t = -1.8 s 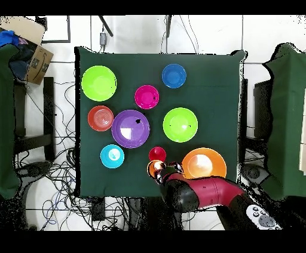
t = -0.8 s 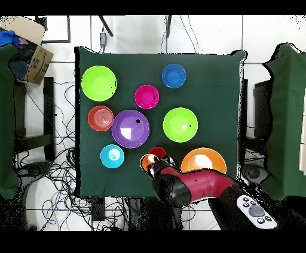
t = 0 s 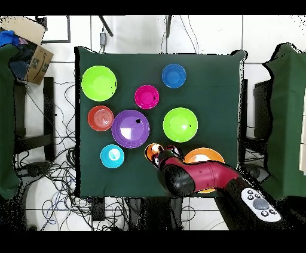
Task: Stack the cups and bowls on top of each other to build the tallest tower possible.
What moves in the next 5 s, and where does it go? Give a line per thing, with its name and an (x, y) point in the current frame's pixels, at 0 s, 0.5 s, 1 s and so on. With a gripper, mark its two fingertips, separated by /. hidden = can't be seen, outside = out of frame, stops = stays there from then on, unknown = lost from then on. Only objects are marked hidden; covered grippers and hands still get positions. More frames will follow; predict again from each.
orange cup: (154, 152) (156, 153) (159, 153) (163, 155) (162, 157) (161, 158) (160, 159) (159, 163) (155, 166) (151, 166) (149, 166)
gripper: (161, 146)/(161, 146) (162, 146)/(162, 146) (166, 147)/(166, 147) (170, 149)/(170, 149) (169, 152)/(169, 152) (168, 152)/(168, 152) (167, 153)/(167, 153) (166, 157)/(166, 157) (162, 160)/(162, 160) (156, 161)/(156, 161) (155, 160)/(155, 160)

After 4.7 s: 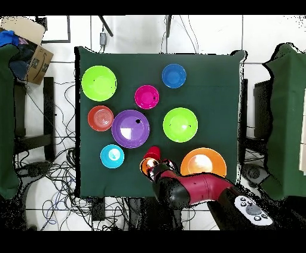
orange cup: (149, 166) (149, 166) (150, 164) (150, 162) (149, 161) (148, 158) (149, 157) (154, 159) (156, 160) (158, 161) (159, 161)
gripper: (155, 160)/(155, 160) (156, 160)/(156, 160) (156, 156)/(156, 156) (157, 155)/(157, 155) (156, 154)/(156, 154) (154, 151)/(154, 151) (156, 150)/(156, 150) (161, 152)/(161, 152) (164, 154)/(164, 154) stops

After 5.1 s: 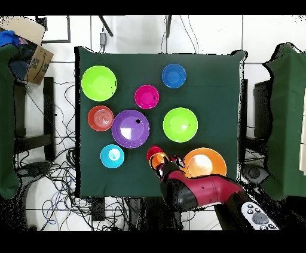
orange cup: (159, 161) (158, 160) (157, 160) (157, 160) (157, 160) (156, 159) (155, 159) (154, 158) (154, 158) (155, 155) (155, 154)
gripper: (165, 155)/(165, 155) (164, 154)/(164, 154) (164, 154)/(164, 154) (164, 154)/(164, 154) (164, 153)/(164, 153) (163, 152)/(163, 152) (163, 152)/(163, 152) (160, 151)/(160, 151) (161, 151)/(161, 151) (157, 154)/(166, 149) (157, 154)/(166, 149)

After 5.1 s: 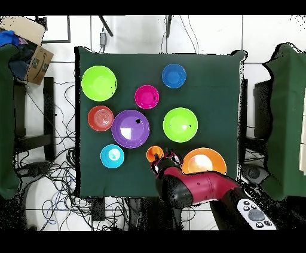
gripper: (157, 153)/(166, 149) (152, 153)/(161, 149) (138, 151)/(146, 146) (134, 147)/(142, 142) (135, 152)/(143, 147) (135, 157)/(143, 153) (131, 153)/(139, 149) (132, 147)/(140, 142) (132, 135)/(140, 131) (131, 123)/(140, 118) (139, 117)/(147, 113)

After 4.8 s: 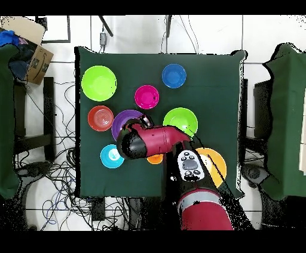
pink bowl: (147, 97) (147, 97) (147, 97) (147, 97) (147, 97) (147, 97) (147, 97) (147, 97) (145, 101) (148, 101) (150, 103)
gripper: (134, 119)/(142, 115) (142, 114)/(150, 110) (147, 107)/(155, 103) (154, 106)/(162, 102) (149, 103)/(157, 100) (142, 100)/(150, 97) (145, 101)/(153, 98) (146, 103)/(154, 102) (141, 107)/(149, 106) (138, 109)/(146, 108) (134, 109)/(142, 108)

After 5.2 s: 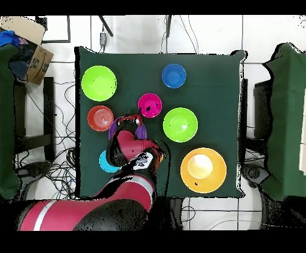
pink bowl: (150, 105) (147, 106) (147, 106) (147, 106) (147, 107) (151, 110) (152, 108) (150, 101) (153, 99) (170, 118) (172, 128)
purple bowl: (128, 135) (128, 135) (128, 137) (128, 140) (127, 142) stops
light blue bowl: (110, 161) (110, 161) (110, 162) (109, 164) (108, 166) stops
gripper: (130, 109)/(138, 107) (128, 111)/(135, 109) (135, 112)/(143, 110) (139, 113)/(147, 111) (139, 113)/(145, 111) (143, 112)/(143, 112) (143, 108)/(143, 108) (140, 99)/(140, 99) (143, 99)/(143, 99) (160, 117)/(160, 117) (160, 128)/(160, 128)

